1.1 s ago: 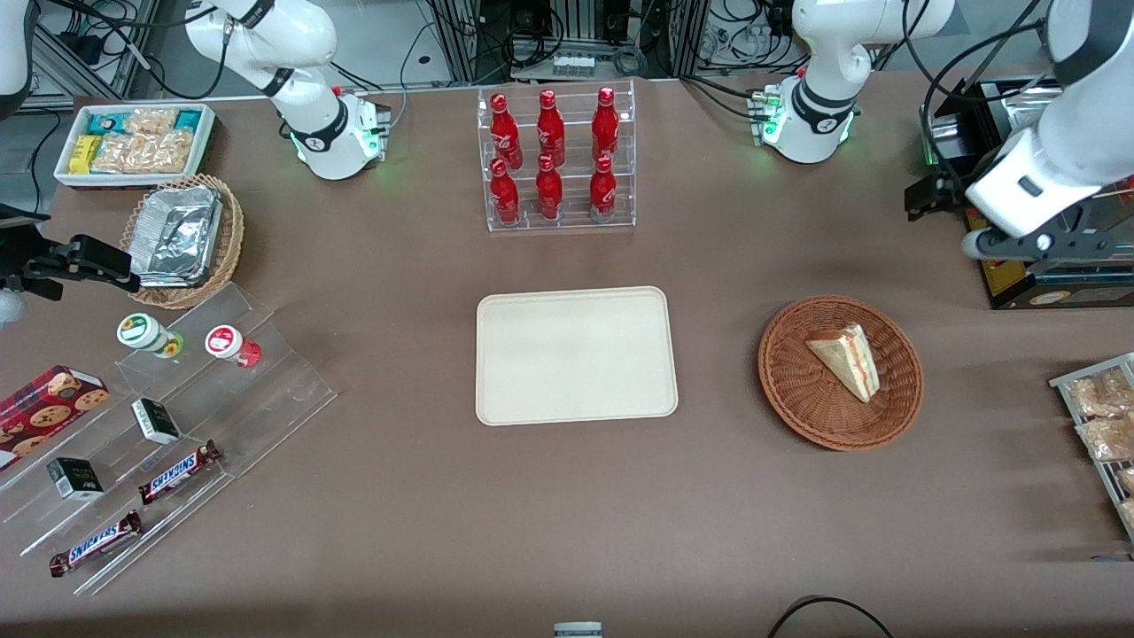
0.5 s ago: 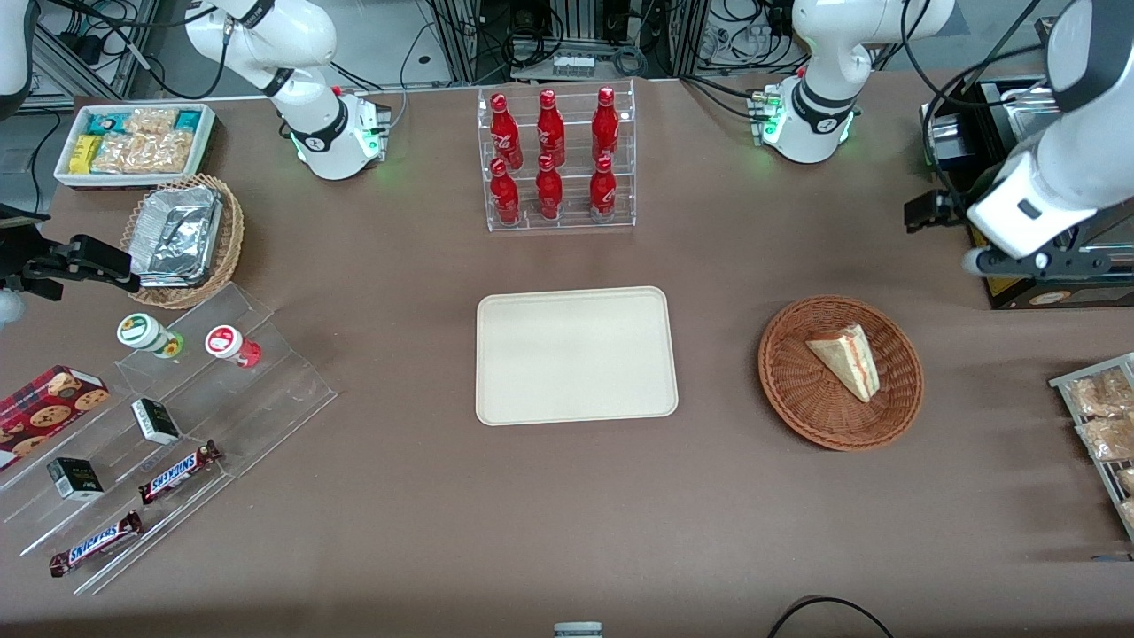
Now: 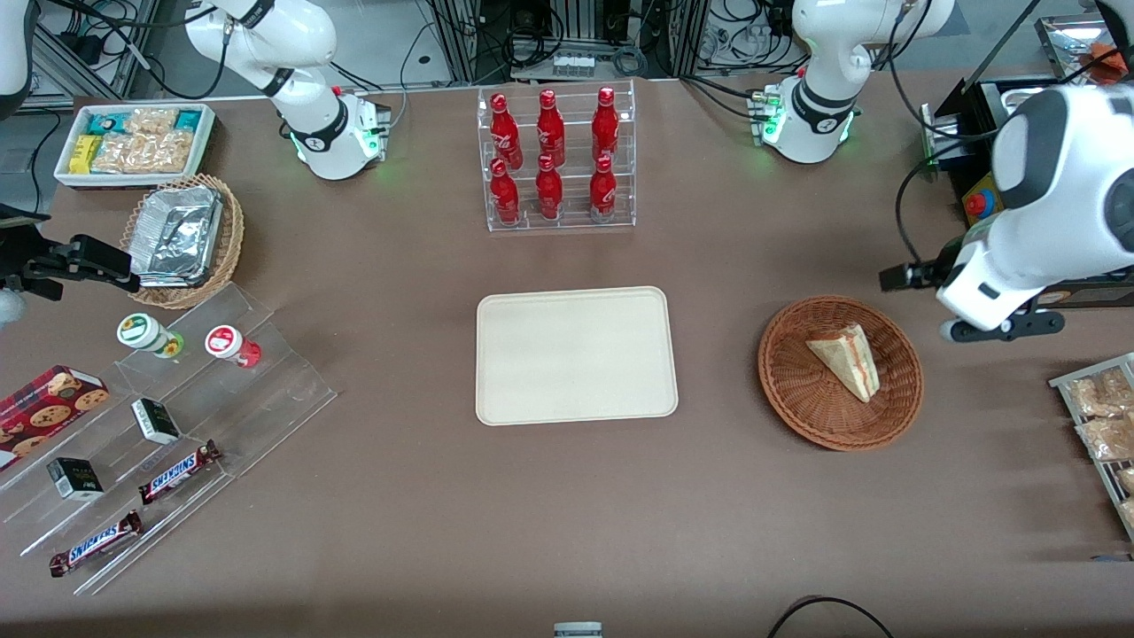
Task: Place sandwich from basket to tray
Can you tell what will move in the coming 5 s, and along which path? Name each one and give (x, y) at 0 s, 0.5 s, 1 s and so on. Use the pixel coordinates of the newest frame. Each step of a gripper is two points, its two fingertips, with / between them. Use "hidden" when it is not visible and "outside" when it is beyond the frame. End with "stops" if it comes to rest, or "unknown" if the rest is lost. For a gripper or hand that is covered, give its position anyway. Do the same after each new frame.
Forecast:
triangular sandwich: (847, 360) (847, 360) (847, 360) (847, 360) (847, 360) (847, 360) (848, 352) (783, 349) (697, 349) (611, 349) (583, 351)
gripper: (888, 287)/(949, 279) (865, 333)/(911, 305) (848, 353)/(887, 323) (838, 350)/(875, 320) (833, 358)/(869, 328) (829, 361)/(862, 334) (838, 340)/(851, 330) (800, 326)/(808, 322) (700, 326)/(708, 324) (607, 325)/(615, 325) (570, 329)/(578, 328)

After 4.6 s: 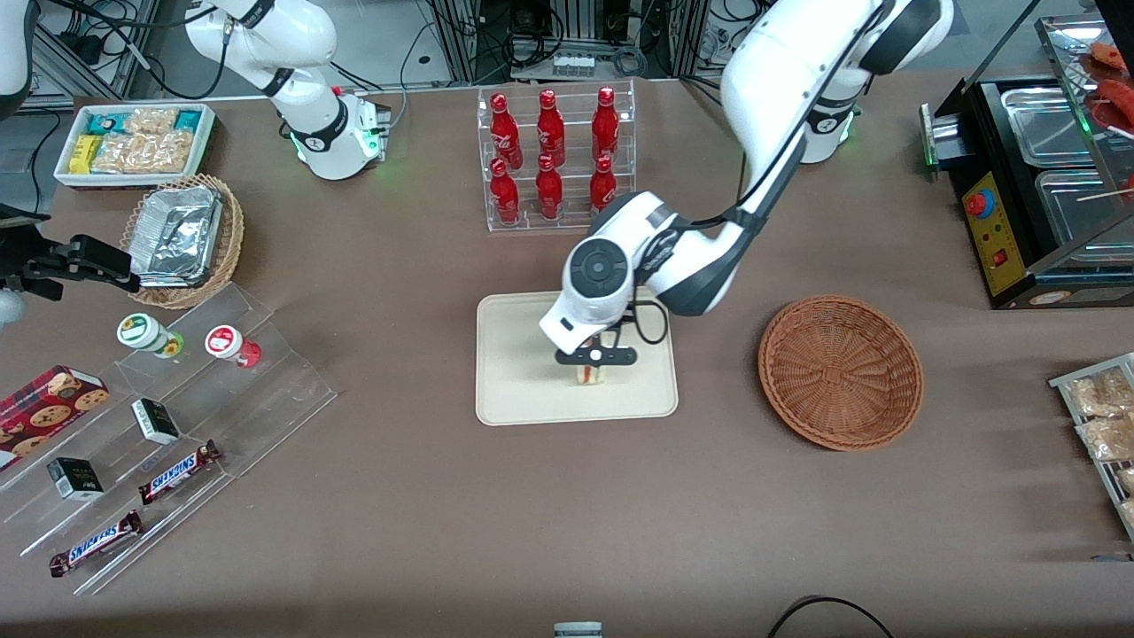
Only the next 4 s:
gripper: (591, 324)/(599, 324) (568, 331)/(576, 330) (571, 334)/(578, 333) (554, 338)/(589, 333) (560, 333)/(612, 328) (657, 332)/(717, 334) (777, 333)/(840, 335) (832, 294)/(897, 294) (892, 241)/(960, 239)

